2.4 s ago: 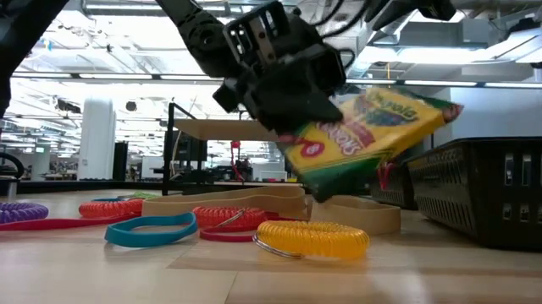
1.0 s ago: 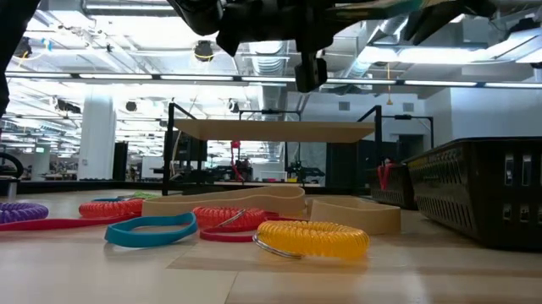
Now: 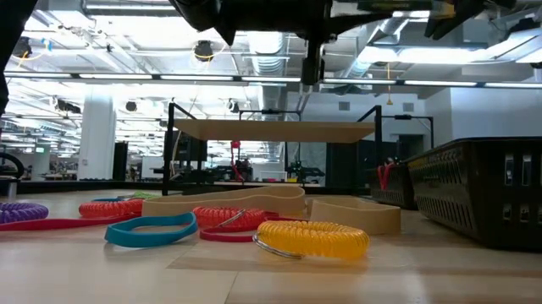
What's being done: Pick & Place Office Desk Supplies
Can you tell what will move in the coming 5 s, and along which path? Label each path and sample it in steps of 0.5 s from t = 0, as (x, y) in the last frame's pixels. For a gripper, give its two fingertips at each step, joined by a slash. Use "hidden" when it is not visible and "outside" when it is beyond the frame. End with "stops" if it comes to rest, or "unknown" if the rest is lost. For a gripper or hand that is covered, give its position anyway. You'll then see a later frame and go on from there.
yellow and green crayon box: (396, 7) (404, 11) (408, 9) (419, 20) (454, 49) (462, 70) (459, 82) (458, 84) (458, 85) (453, 94) (451, 98)
robot's left gripper: (395, 8)/(396, 3) (394, 13)/(396, 8) (392, 4)/outside (394, 13)/(396, 8) (427, 48)/(429, 42) (429, 66)/(431, 61) (426, 77)/(429, 71) (423, 82)/(427, 74) (424, 82)/(428, 75) (421, 90)/(424, 84) (420, 91)/(423, 85)
robot's right gripper: (426, 37)/(433, 39) (439, 27)/(443, 29) (443, 24)/(447, 26) stops

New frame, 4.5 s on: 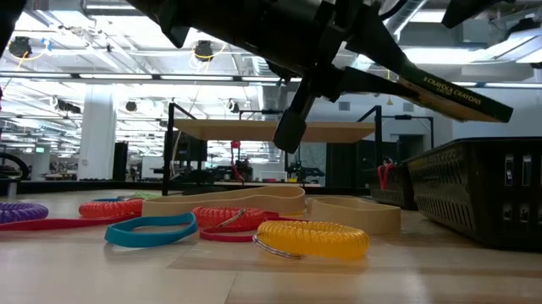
yellow and green crayon box: (453, 94) (451, 98) (460, 62) hidden hidden hidden hidden (535, 44) (534, 85) (529, 127) (500, 153)
robot's left gripper: (421, 90)/(424, 84) (420, 91)/(423, 85) (429, 51)/(432, 45) outside outside outside outside (520, 26)/(524, 17) (517, 81)/(522, 73) (507, 122)/(512, 114) (481, 153)/(486, 145)
robot's right gripper: (443, 24)/(447, 27) (443, 24)/(447, 27) (443, 24)/(447, 27) (443, 24)/(447, 27) (443, 24)/(447, 27) (443, 24)/(447, 27) (443, 24)/(447, 27) (443, 24)/(447, 27) (452, 62)/(456, 63) (447, 63)/(451, 65) (446, 62)/(450, 64)

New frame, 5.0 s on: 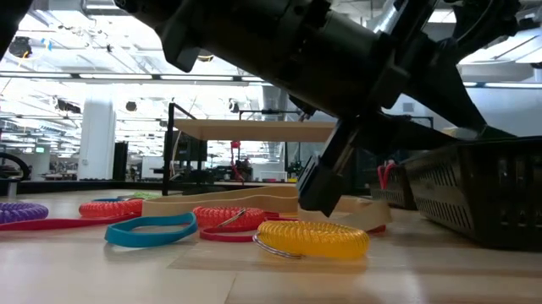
yellow and green crayon box: (500, 153) (496, 158) (495, 161) (494, 163) (491, 168) (491, 171) (496, 161) (510, 147) (523, 139) hidden hidden
black plastic basket: (484, 192) (482, 191) (481, 191) (481, 191) (493, 184) (503, 178) (506, 183) (512, 191) (520, 193) stops
robot's left gripper: (481, 153)/(486, 145) (472, 161)/(477, 154) (468, 163)/(474, 156) (466, 165)/(472, 158) (459, 173)/(471, 158) (455, 177)/(475, 154) (465, 163)/(485, 139) (476, 151)/(497, 126) (502, 147)/(527, 120) (500, 143)/(531, 114) (490, 136)/(526, 105)

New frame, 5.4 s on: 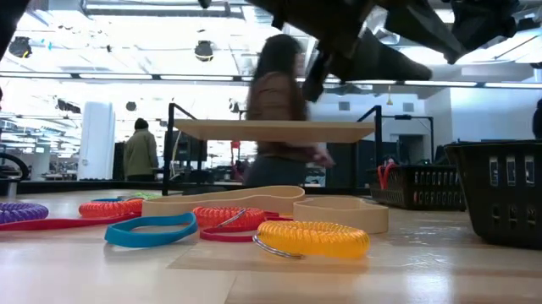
robot's left gripper: (433, 76)/(459, 54) (418, 55)/(442, 32) (347, 39)/(363, 20) (261, 71)/(273, 56) (216, 143)/(229, 134) (201, 175)/(214, 168) (205, 176)/(226, 168) (211, 177)/(234, 169) (212, 215)/(238, 209) (214, 220)/(224, 218) (228, 216)/(230, 216)

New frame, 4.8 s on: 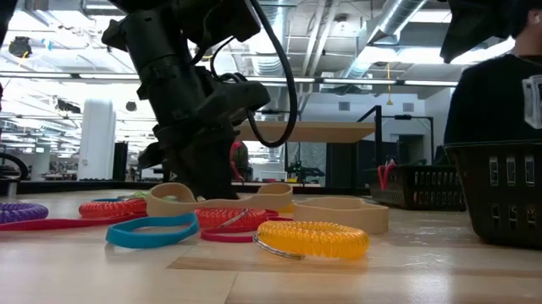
long tan rubber band: (220, 203) (226, 201) (246, 198) (256, 199) (249, 202) stops
thin red band loop: hidden hidden (275, 193) (299, 166) (312, 147) (297, 137) (298, 135) (332, 92) (347, 84) (325, 93) (311, 94)
small black oblong item: hidden (230, 195) (268, 170) (302, 122) (306, 90) (287, 68) (285, 68) (316, 12) stops
robot's left gripper: (223, 218)/(224, 218) (238, 211)/(239, 211) (283, 180)/(284, 179) (318, 124)/(318, 123) (321, 98)/(322, 97) (298, 68)/(298, 67) (297, 74)/(298, 73) (331, 10)/(331, 9) (332, 8)/(332, 5) (330, 17)/(331, 9) (330, 19)/(331, 7)
robot's right gripper: (441, 59)/(444, 62) (441, 59)/(444, 62) (443, 66)/(446, 70) (444, 66)/(447, 70) (449, 67)/(451, 70) stops

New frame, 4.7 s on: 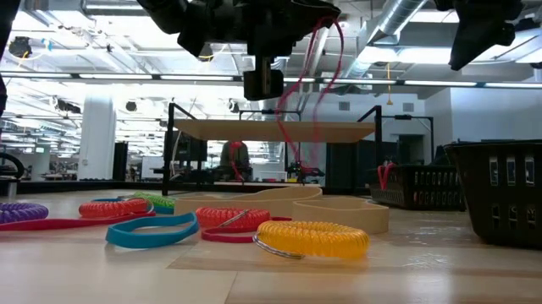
thin red band loop: (311, 95) (312, 93) (325, 96) (345, 102) (317, 101) (323, 104) (343, 107) (342, 109) (342, 104) (344, 99) (344, 95)
small black oblong item: (318, 12) (316, 9) (317, 12) (320, 18) (322, 23) (323, 23) (323, 22) (337, 158) (342, 203) stops
robot's left gripper: (330, 19)/(331, 8) (329, 16)/(330, 5) (333, 20)/(334, 15) (333, 24)/(335, 14) (335, 27)/(336, 16) (335, 27)/(336, 16) (334, 32)/(337, 12) (334, 34)/(338, 4) (339, 27)/(340, 21) (343, 31)/(343, 31) (350, 32)/(350, 32)

